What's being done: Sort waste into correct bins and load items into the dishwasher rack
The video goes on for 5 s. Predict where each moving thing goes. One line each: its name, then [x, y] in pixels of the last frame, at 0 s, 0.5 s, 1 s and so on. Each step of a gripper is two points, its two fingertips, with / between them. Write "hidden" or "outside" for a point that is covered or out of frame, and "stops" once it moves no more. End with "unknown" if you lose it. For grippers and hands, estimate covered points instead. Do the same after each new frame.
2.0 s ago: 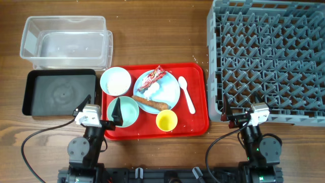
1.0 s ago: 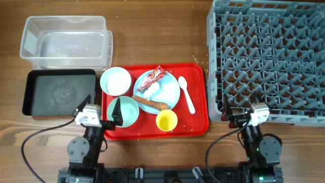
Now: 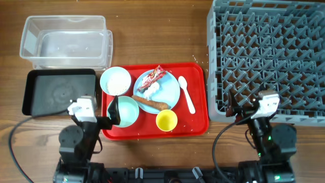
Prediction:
robot's left gripper: [88, 95]/[116, 97] [94, 91]/[121, 91] [139, 72]/[160, 77] [144, 75]/[161, 80] [152, 78]/[152, 78] [141, 57]/[141, 57] [102, 42]/[111, 42] [116, 66]/[125, 63] [120, 65]/[123, 64] [121, 62]/[121, 62] [89, 29]/[89, 29]
robot's right gripper: [229, 90]/[258, 86] [226, 85]/[254, 81] [225, 85]/[253, 81] stops

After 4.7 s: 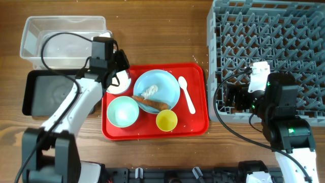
crumpled white tissue: [149, 92] [149, 92] [149, 92] hidden hidden hidden hidden hidden [75, 41] stops
robot's left gripper: [120, 56]/[120, 56] [76, 34]/[85, 30] [127, 64]/[143, 63] [147, 89]/[153, 90] [102, 30]/[107, 28] [68, 38]/[85, 29] [129, 85]/[150, 72] [148, 103]/[168, 89] [147, 107]/[163, 95] [151, 98]/[156, 94] [152, 98]/[155, 96]

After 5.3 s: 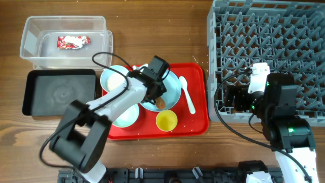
carrot: [153, 97] [72, 80] [50, 99] [49, 103] stops
yellow cup: [167, 120] [167, 120] [167, 120] [167, 120] [168, 114] [174, 82] [180, 58] [186, 63] [191, 67] [207, 57] [280, 55]
robot's left gripper: [153, 92]/[155, 91] [68, 78]/[70, 75] [43, 101]/[47, 92] [102, 75]/[116, 67] [152, 113]/[167, 114] [158, 98]/[158, 98] [175, 63]/[175, 63] [184, 69]/[184, 69] [186, 70]/[186, 70] [151, 65]/[160, 60] [69, 75]/[82, 66]
robot's right gripper: [223, 86]/[250, 84] [223, 86]/[250, 84] [223, 86]/[250, 84] [223, 86]/[250, 84] [223, 86]/[250, 84] [226, 86]/[253, 85] [192, 84]/[203, 67] [191, 83]/[196, 60] [193, 81]/[195, 65] [198, 66]/[207, 57] [269, 62]/[288, 66]

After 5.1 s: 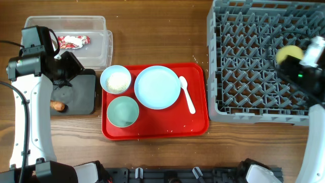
yellow cup: [289, 55] [297, 72] [299, 89] stops
white plastic spoon: [187, 94] [187, 94] [187, 94] [187, 94] [187, 94] [187, 94] [187, 94] [187, 94] [187, 94] [198, 88] [214, 81]
robot's left gripper: [68, 76]/[81, 66] [67, 76]/[80, 67] [67, 76]/[81, 67] [66, 78]/[82, 67] [65, 78]/[82, 66] [63, 81]/[85, 64] stops
robot's right gripper: [282, 64]/[301, 71] [299, 85]/[313, 96] [292, 55]/[312, 69] [186, 81]/[207, 74] [184, 99]/[200, 93] [185, 99]/[201, 94] [185, 99]/[201, 94] [186, 97]/[201, 93] [181, 96]/[195, 90] [187, 94]/[190, 93] [200, 77]/[202, 76]

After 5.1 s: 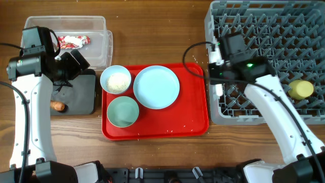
light blue plate: [156, 87] [156, 87] [156, 87] [156, 87] [156, 87] [156, 89] [195, 57] [252, 22] [323, 17] [317, 30] [322, 43]
robot's right gripper: [215, 72]/[218, 72] [220, 81]/[228, 80] [208, 74]/[219, 73] [180, 81]/[193, 76] [171, 84]/[184, 80] [176, 84]/[176, 84] [197, 65]/[197, 65] [294, 14]/[295, 14] outside outside [292, 35]/[317, 32]

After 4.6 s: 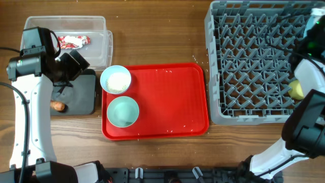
light blue plate: [316, 32] [323, 46] stops
mint green bowl: [123, 112] [123, 112] [123, 112] [127, 110] [132, 109] [190, 71] [261, 26] [291, 15] [294, 27] hidden [277, 45]
robot's left gripper: [64, 84]/[85, 65] [64, 84]/[85, 65] [64, 86]/[85, 67] [64, 88]/[85, 69] [64, 88]/[85, 69] [64, 88]/[85, 70] [64, 88]/[85, 70] [64, 88]/[85, 70] [64, 88]/[85, 69] [64, 86]/[84, 68] [79, 76]/[101, 60]
robot's right gripper: outside [285, 37]/[309, 34] [188, 60]/[204, 52] [136, 112]/[150, 103] [142, 106]/[146, 105] [174, 92]/[174, 92] [278, 3]/[278, 3] [324, 17]/[324, 17] [297, 27]/[305, 25] [273, 41]/[294, 38] [221, 58]/[241, 55]

